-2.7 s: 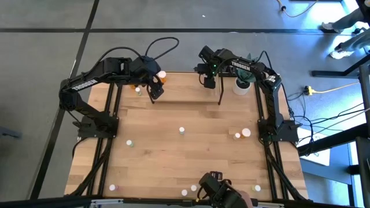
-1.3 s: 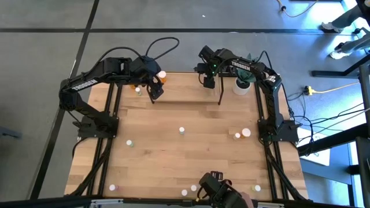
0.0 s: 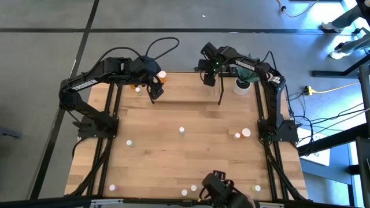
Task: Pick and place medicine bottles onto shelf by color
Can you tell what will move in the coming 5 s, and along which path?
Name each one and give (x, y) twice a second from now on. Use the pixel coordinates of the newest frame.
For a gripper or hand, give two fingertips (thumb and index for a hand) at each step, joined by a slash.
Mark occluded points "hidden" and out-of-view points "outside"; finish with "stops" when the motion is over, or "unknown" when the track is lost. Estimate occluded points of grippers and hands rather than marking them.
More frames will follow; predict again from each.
robot's left gripper: (156, 74)/(163, 84) (151, 77)/(158, 86) (142, 95)/(151, 102) (130, 120)/(140, 126) (127, 128)/(135, 136) (128, 131)/(136, 140) (128, 132)/(136, 141) (126, 137)/(134, 144) (125, 139)/(134, 146) (127, 140)/(135, 147) (128, 141)/(134, 146)
robot's right gripper: (205, 79)/(206, 73) (204, 75)/(206, 69) (197, 87)/(196, 80) (197, 94)/(194, 87) (196, 103)/(192, 96) (195, 107)/(192, 100) stops

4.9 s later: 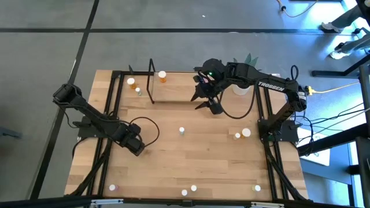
robot's left gripper: (128, 141)/(134, 146) (129, 142)/(133, 145) (131, 143)/(134, 145) (139, 134)/(141, 137) (150, 115)/(151, 118) (164, 110)/(165, 114) (167, 113)/(168, 116) (170, 113)/(170, 116) (170, 113)/(171, 116) (171, 113)/(172, 117) (171, 116)/(172, 120)
robot's right gripper: (195, 109)/(191, 102) (195, 109)/(191, 102) (195, 109)/(191, 102) (193, 104)/(190, 96) (198, 100)/(195, 91) (199, 98)/(196, 90) (200, 102)/(197, 94) (201, 105)/(198, 97) (201, 97)/(199, 89) stops

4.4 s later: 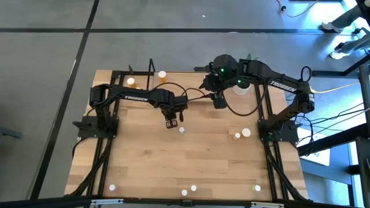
hand on the left: outside outside outside outside outside outside (154, 205)/(152, 199) (152, 203)/(151, 196) (152, 202)/(151, 195) (152, 199)/(151, 194) (153, 197)/(150, 193)
robot's left gripper: (171, 113)/(172, 116) (171, 116)/(172, 120) (169, 113)/(170, 116) (173, 92)/(174, 95) (170, 77)/(171, 80) (174, 79)/(175, 83) (175, 81)/(175, 84) (174, 78)/(175, 81) stops

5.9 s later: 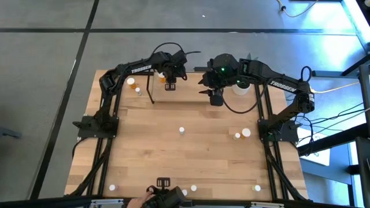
hand on the left: (154, 196)/(150, 192) (155, 196)/(151, 192) (156, 195)/(151, 190) (156, 194)/(150, 189) (152, 196)/(147, 189) (145, 204)/(144, 197) (147, 204)/(147, 196) (148, 203)/(148, 196) stops

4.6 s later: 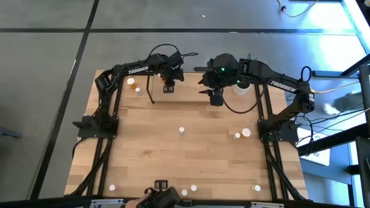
robot's left gripper: (173, 80)/(173, 85) (172, 81)/(172, 86) (171, 82)/(172, 87) (168, 88)/(169, 92) (162, 94)/(163, 99) (157, 105)/(159, 111) (157, 107)/(159, 113) (156, 107)/(159, 111) (156, 109)/(159, 114) (156, 113)/(159, 118) (157, 113)/(159, 118)
robot's right gripper: (199, 93)/(199, 84) (199, 93)/(199, 84) (199, 93)/(199, 84) (199, 93)/(199, 84) (199, 93)/(199, 84) (199, 92)/(198, 84) (200, 100)/(200, 92) (221, 126)/(218, 118) (233, 135)/(231, 127) (234, 138)/(234, 131) (236, 139)/(234, 132)

